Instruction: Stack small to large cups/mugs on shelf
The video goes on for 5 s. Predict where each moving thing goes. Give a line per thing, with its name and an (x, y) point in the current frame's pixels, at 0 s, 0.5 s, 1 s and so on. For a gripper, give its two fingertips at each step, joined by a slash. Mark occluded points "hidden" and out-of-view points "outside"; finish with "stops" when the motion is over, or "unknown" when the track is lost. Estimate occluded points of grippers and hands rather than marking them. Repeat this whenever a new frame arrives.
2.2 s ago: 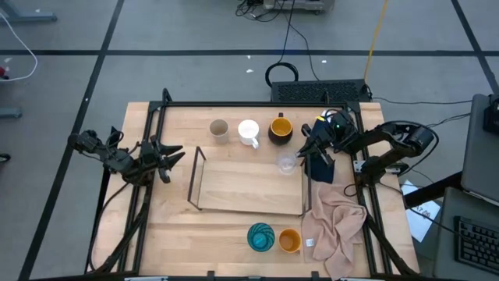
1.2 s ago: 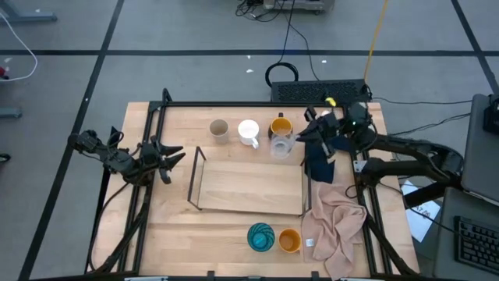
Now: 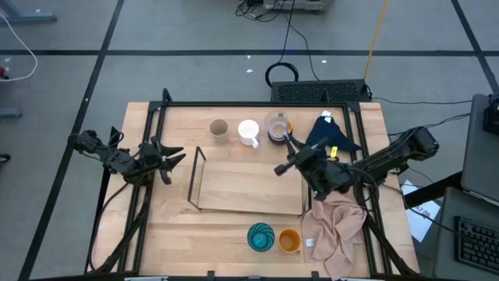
clear glass cup: (278, 126) (266, 139) (262, 153) (255, 157) (245, 158) (234, 159) (230, 164) (228, 169) (231, 171) (232, 177) (231, 184)
robot's left gripper: (184, 148)/(186, 154) (185, 151)/(187, 157) (186, 155)/(187, 161) (186, 156)/(187, 162) (186, 156)/(188, 162) (186, 157)/(188, 163) (186, 156)/(186, 163) (179, 158)/(178, 166) (189, 155)/(190, 171) (208, 158)/(209, 176) (217, 162)/(218, 178)
robot's right gripper: (285, 135)/(285, 135) (273, 148)/(273, 148) (266, 162)/(267, 162) (263, 164)/(264, 164) (251, 162)/(251, 162) (240, 163)/(240, 163) (238, 168)/(238, 167) (241, 171)/(242, 171) (244, 170)/(245, 169) (242, 177)/(243, 177) (242, 182)/(242, 182)

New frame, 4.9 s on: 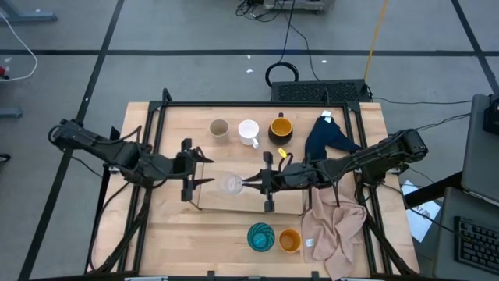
clear glass cup: (231, 184) (233, 185) (233, 185) (232, 180) (232, 182) (232, 174) (226, 165) (221, 165) stops
robot's left gripper: (215, 162)/(216, 178) (226, 166)/(226, 182) (232, 166)/(231, 179) (233, 168)/(233, 168) (233, 170)/(233, 170) (231, 162)/(231, 162) (224, 154)/(224, 154) (221, 155)/(221, 155) (222, 158)/(222, 158) stops
robot's right gripper: (242, 182)/(242, 182) (242, 182)/(242, 182) (242, 184)/(242, 183) (242, 183)/(242, 183) (241, 186)/(241, 181) (249, 165)/(250, 158) (266, 159)/(267, 152) stops

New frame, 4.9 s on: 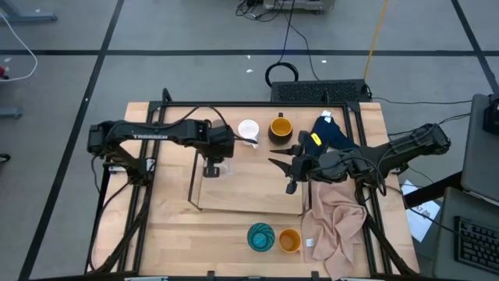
robot's left gripper: (223, 159)/(223, 159) (222, 158)/(222, 159) (222, 157)/(222, 159) (222, 160)/(222, 161) (222, 154)/(222, 161) (221, 156)/(221, 163) (219, 147)/(219, 155) (184, 146)/(183, 155) (190, 161)/(190, 170) (194, 169)/(193, 178) (195, 155)/(195, 164)
robot's right gripper: (269, 158)/(270, 151) (269, 158)/(270, 151) (269, 158)/(270, 151) (269, 158)/(270, 151) (269, 158)/(270, 151) (269, 158)/(270, 151) (269, 158)/(270, 152) (270, 159)/(271, 152) (288, 145)/(290, 139) (296, 146)/(298, 140) (298, 146)/(300, 140)

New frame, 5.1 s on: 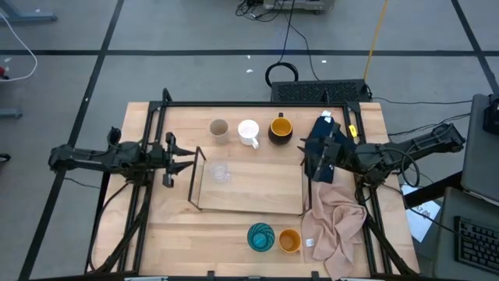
robot's right gripper: (297, 146)/(300, 140) (297, 146)/(299, 140) (297, 145)/(298, 142) (287, 146)/(290, 139) (284, 135)/(289, 127) (259, 131)/(260, 123) (248, 136)/(249, 130) (246, 138)/(247, 132) (248, 143)/(249, 137) (254, 141)/(255, 135) (254, 148)/(255, 142)

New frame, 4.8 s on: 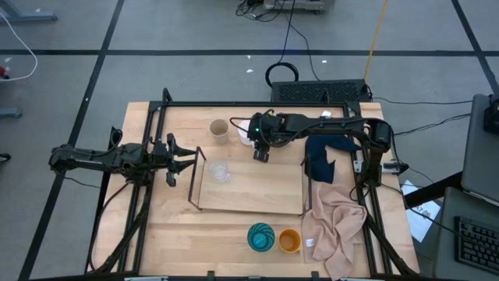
robot's right gripper: (254, 144)/(256, 138) (254, 147)/(256, 141) (255, 147)/(257, 142) (255, 146)/(257, 140) (249, 143)/(252, 134) (249, 143)/(253, 135) (250, 146)/(254, 138) (247, 144)/(251, 136) (243, 147)/(247, 139) (244, 145)/(247, 140) (246, 143)/(246, 143)

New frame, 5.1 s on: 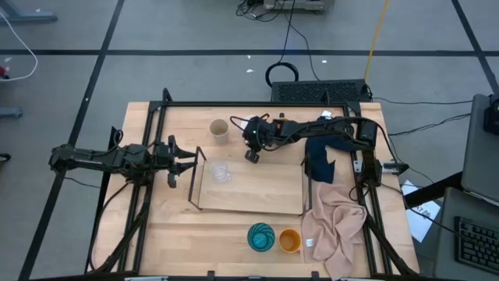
white mug: (249, 130) (248, 127) (246, 130) (247, 141) (247, 152) (247, 158) (246, 162) (246, 166) stops
robot's right gripper: (246, 143)/(246, 143) (244, 143)/(244, 143) (241, 151)/(241, 151) (241, 160)/(241, 160) (240, 170)/(240, 169) (238, 178)/(238, 178) (238, 184)/(238, 184) (240, 185)/(240, 185) (240, 188)/(240, 187) (241, 190)/(241, 186) (239, 193)/(240, 185)

